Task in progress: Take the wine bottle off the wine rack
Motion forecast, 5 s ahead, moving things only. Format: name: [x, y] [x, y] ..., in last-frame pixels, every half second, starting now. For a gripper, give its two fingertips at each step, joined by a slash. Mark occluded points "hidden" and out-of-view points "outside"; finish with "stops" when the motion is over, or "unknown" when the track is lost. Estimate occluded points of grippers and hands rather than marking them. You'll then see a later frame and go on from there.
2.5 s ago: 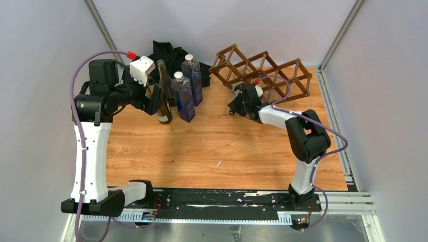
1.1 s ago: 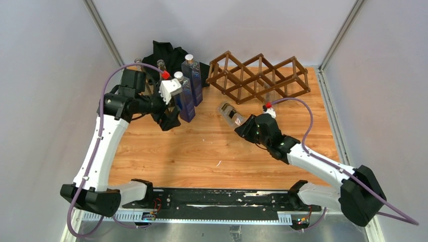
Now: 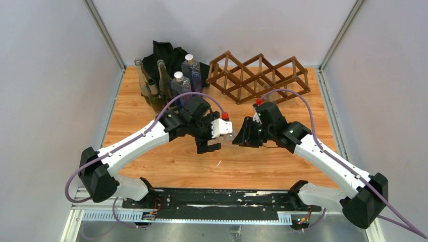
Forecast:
labelled square glass bottle: [217, 136] [214, 139] [210, 140] [206, 140] [208, 139] [210, 135] [212, 137] [215, 139] [215, 119] [211, 105] [210, 101]
robot's left gripper: [213, 130]/[214, 150] [215, 133]/[216, 154] [213, 132]/[213, 152] [210, 130]/[210, 150] [211, 134]/[212, 149] [213, 129]/[215, 141] [217, 135]/[217, 146] [211, 129]/[212, 144] [172, 98]/[184, 110] [165, 96]/[179, 107] [163, 96]/[178, 107]
robot's right gripper: [233, 142]/[238, 144] [227, 144]/[233, 145] [223, 144]/[228, 146] [221, 141]/[225, 143] [216, 135]/[226, 137] [218, 128]/[227, 123] [211, 133]/[216, 124] [211, 133]/[217, 125] [212, 112]/[223, 105] [202, 95]/[214, 90] [201, 91]/[213, 86]

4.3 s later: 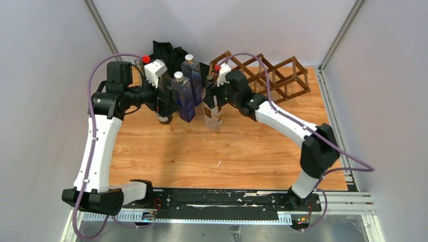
plain clear glass bottle: [270, 96] [270, 96] [270, 96] [270, 96] [270, 96] [270, 95] [270, 94] [270, 95] [270, 98] [270, 103] [269, 114]
robot's left gripper: [166, 96]/[181, 107] [163, 96]/[178, 107] [162, 95]/[177, 107] [157, 92]/[174, 104] [156, 92]/[173, 103] [156, 94]/[173, 106] [155, 95]/[172, 107] [155, 95]/[172, 107] [155, 95]/[172, 107] [159, 97]/[175, 110] [162, 99]/[176, 113]
robot's right gripper: [205, 100]/[217, 94] [201, 92]/[213, 86] [201, 92]/[215, 86] [212, 84]/[231, 77] [266, 102]/[285, 107] [262, 117]/[277, 123] [262, 114]/[274, 119] [265, 111]/[272, 114] [265, 115]/[270, 117] [267, 123]/[273, 125] [269, 133]/[275, 135]

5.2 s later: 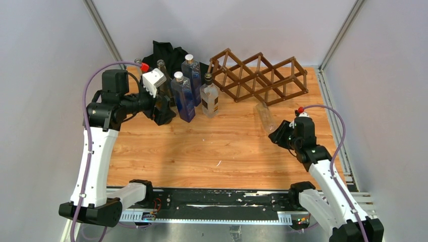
plain clear glass bottle: [267, 120] [258, 125] [236, 141] [219, 149] [209, 155] [202, 150] [201, 137] [202, 143] [208, 140] [224, 125] [224, 120]
robot's left gripper: [162, 99]/[176, 113] [175, 106]/[185, 123] [203, 132]/[204, 152] [206, 145]/[206, 164] [210, 142]/[210, 160] [209, 146]/[209, 159] [207, 136]/[208, 147] [210, 141]/[209, 152] [208, 134]/[208, 151] [169, 106]/[182, 117] [142, 98]/[162, 103]
robot's right gripper: [270, 135]/[275, 138] [267, 138]/[272, 140] [255, 141]/[260, 143] [236, 142]/[241, 144] [224, 144]/[229, 145] [219, 143]/[228, 143] [217, 130]/[228, 128] [201, 136]/[209, 128] [206, 132]/[213, 127] [219, 110]/[230, 104] [217, 102]/[228, 98]

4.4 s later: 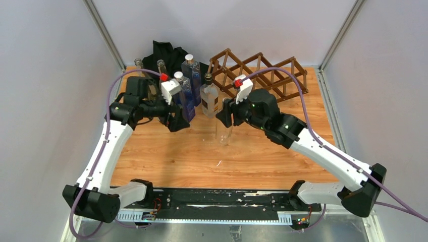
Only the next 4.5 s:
plain clear glass bottle: [224, 126] [224, 121] [223, 116] stops
robot's left gripper: [180, 111]/[190, 124] [149, 98]/[167, 105] [134, 99]/[155, 99] [142, 111]/[161, 114] [149, 118]/[166, 124] [155, 124]/[171, 129] [154, 120]/[170, 124] [152, 114]/[170, 118] [150, 116]/[168, 119] [147, 116]/[165, 117]
robot's right gripper: [218, 114]/[229, 108] [217, 104]/[228, 100] [217, 99]/[228, 97] [217, 102]/[228, 99] [215, 103]/[232, 99] [237, 94]/[258, 92] [297, 116]/[316, 127] [304, 124]/[321, 136] [296, 124]/[315, 131] [286, 123]/[305, 126]

